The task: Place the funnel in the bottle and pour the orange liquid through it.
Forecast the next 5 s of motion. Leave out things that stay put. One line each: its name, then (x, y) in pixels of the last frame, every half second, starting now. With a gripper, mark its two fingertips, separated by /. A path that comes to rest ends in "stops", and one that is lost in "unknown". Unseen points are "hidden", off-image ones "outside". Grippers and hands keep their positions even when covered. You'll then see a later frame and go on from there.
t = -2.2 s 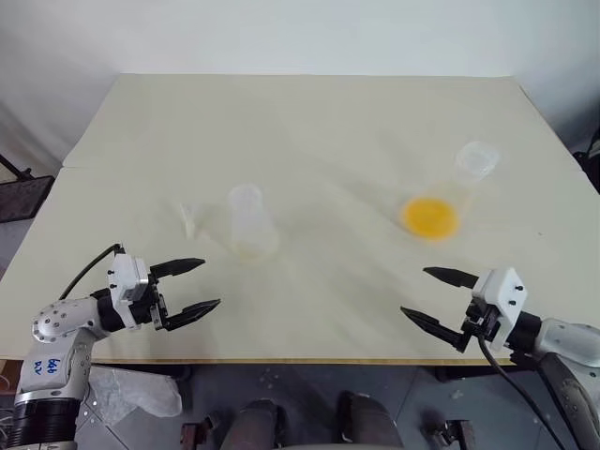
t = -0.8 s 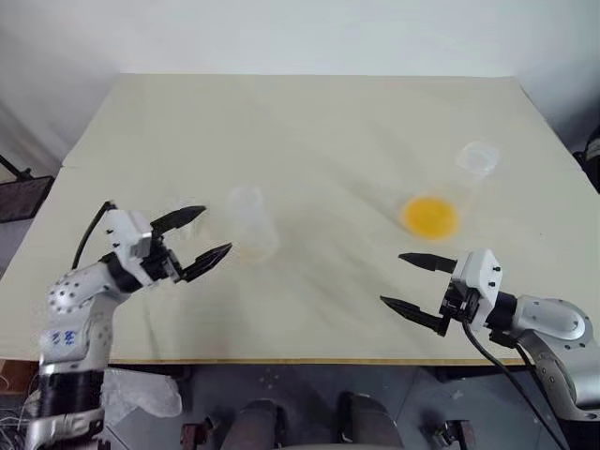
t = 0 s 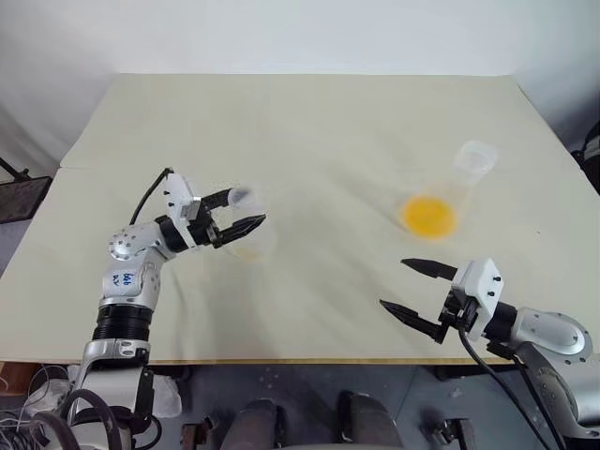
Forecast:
small translucent flask: (251, 226) (275, 225) (326, 229) (355, 235) (362, 227) (360, 226) (359, 225) (358, 225) stops
clear funnel: hidden hidden hidden (173, 224) (170, 247) (174, 253) (178, 260) (180, 263) (179, 263) (177, 263) (174, 262)
large clear bottle: (449, 194) (450, 194) (454, 195) (460, 196) (462, 197) (461, 197) (460, 196) (459, 196) stops
left gripper: (251, 192)/(266, 217) (280, 192)/(291, 218) (338, 198)/(346, 227) (371, 206)/(378, 235) (378, 195)/(389, 233) (346, 176)/(356, 216) (314, 157)/(323, 199) (245, 160)/(259, 200) (117, 211)/(147, 239) (130, 220)/(157, 248) (143, 228)/(167, 256)
right gripper: (400, 261)/(379, 300) (407, 260)/(385, 300) (422, 262)/(399, 304) (434, 268)/(407, 309) (438, 263)/(406, 304) (438, 256)/(407, 297) (439, 248)/(409, 289) (428, 243)/(407, 290) (399, 247)/(395, 305) (394, 254)/(388, 310) (388, 262)/(381, 315)

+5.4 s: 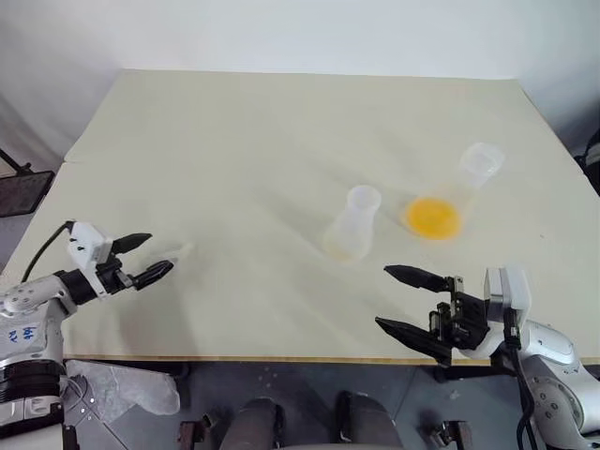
small translucent flask: (352, 224) (353, 224) (353, 224) (356, 225) (360, 225) (362, 226) stops
clear funnel: (172, 262) (189, 230) (208, 191) (300, 156) (340, 163) (344, 182) (356, 189) (367, 192) (378, 192) (384, 190) (385, 189)
left gripper: (153, 235)/(174, 263) (182, 211)/(196, 229) (215, 182)/(218, 186) (306, 145)/(308, 152) (349, 150)/(351, 156) (355, 170)/(356, 176) (366, 179)/(367, 185) (375, 182)/(377, 188) (378, 177)/(382, 201) (383, 161)/(391, 198) (379, 139)/(388, 176)
right gripper: (383, 268)/(375, 319) (386, 261)/(375, 310) (388, 254)/(376, 302) (409, 232)/(388, 279) (432, 225)/(403, 272) (437, 227)/(406, 274) (439, 233)/(408, 278) (442, 235)/(408, 280) (451, 234)/(415, 278) (459, 233)/(420, 276) (466, 231)/(425, 273)

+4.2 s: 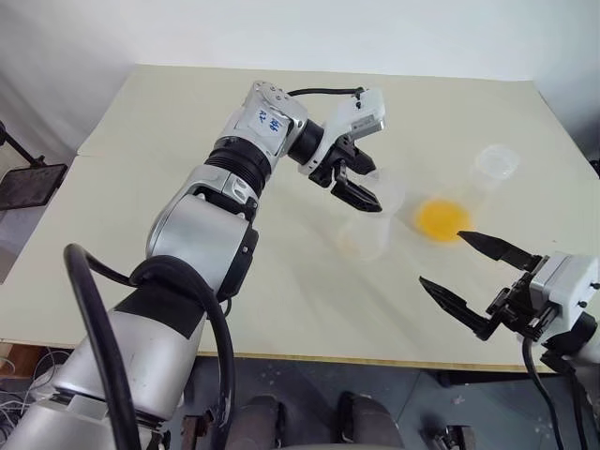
small translucent flask: (367, 226) (367, 226) (366, 225) (364, 225) (361, 224) (359, 223) (357, 222) stops
clear funnel: (382, 191) (385, 190) (385, 189) (384, 189) (379, 189) (376, 189) (374, 189) stops
large clear bottle: (463, 197) (463, 197) (463, 197) (461, 196) (457, 195) (454, 195) (452, 194) (450, 191) (451, 178) (453, 167) (456, 159)
left gripper: (378, 173)/(382, 210) (387, 153)/(396, 190) (355, 127)/(363, 164) (306, 161)/(309, 201) (285, 203)/(285, 245) (278, 214)/(278, 257) (273, 217)/(276, 263) (272, 214)/(276, 260) (288, 206)/(291, 251) (299, 201)/(302, 243) (303, 200)/(305, 241)
right gripper: (457, 233)/(419, 277) (460, 233)/(420, 276) (477, 227)/(432, 267) (504, 233)/(450, 258) (532, 241)/(470, 253) (531, 213)/(474, 220) (511, 170)/(463, 178) (495, 160)/(455, 162) (484, 141)/(445, 149) (470, 132)/(433, 144) (441, 150)/(426, 137)

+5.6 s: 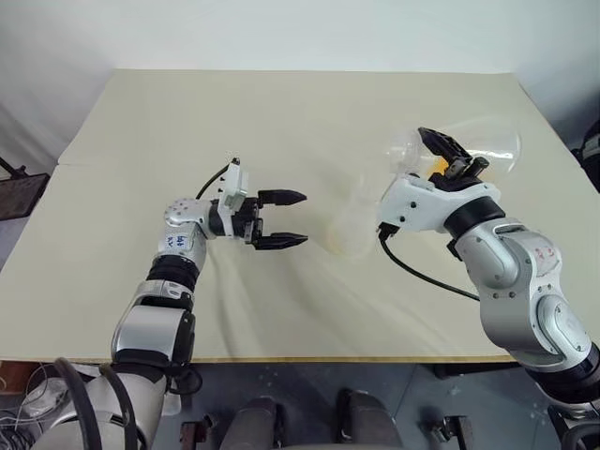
large clear bottle: (460, 150) (453, 139) (446, 135) (450, 129) (449, 122) (447, 119) (447, 116) (446, 111) (448, 106) stops
right gripper: (406, 172)/(418, 128) (397, 177)/(406, 131) (391, 182)/(397, 135) (396, 180)/(397, 135) (396, 177)/(394, 133) (396, 176)/(393, 134) (396, 175)/(391, 133) (395, 172)/(389, 130) (396, 171)/(389, 130) stops

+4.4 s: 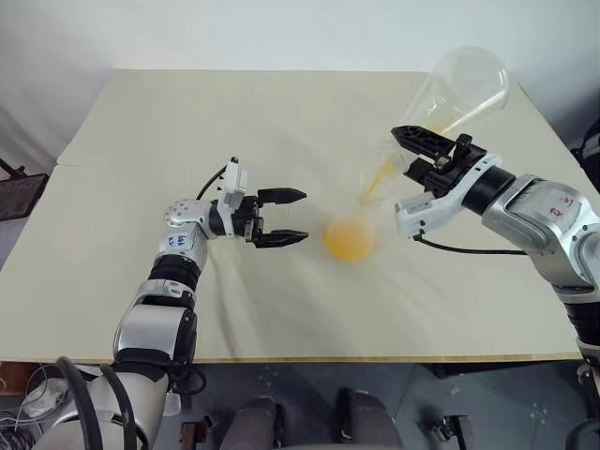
large clear bottle: (450, 105) (449, 103) (448, 104) (452, 100) (454, 97) (467, 99) (474, 133) (479, 176) (481, 194) (481, 194) (488, 198)
left gripper: (307, 195)/(308, 234) (307, 195)/(308, 234) (307, 195)/(308, 234) (308, 195)/(310, 234) (311, 191)/(313, 231) (307, 189)/(309, 228) (301, 194)/(303, 234) (294, 201)/(295, 241) (292, 204)/(292, 245) (287, 201)/(292, 237) (260, 216)/(264, 253)
right gripper: (399, 170)/(391, 130) (399, 169)/(390, 129) (399, 170)/(389, 131) (403, 169)/(392, 131) (405, 167)/(394, 129) (416, 119)/(444, 74) (458, 128)/(468, 97) (508, 154)/(482, 144) (547, 151)/(491, 157) (552, 96)/(492, 115) (464, 225)/(433, 271)

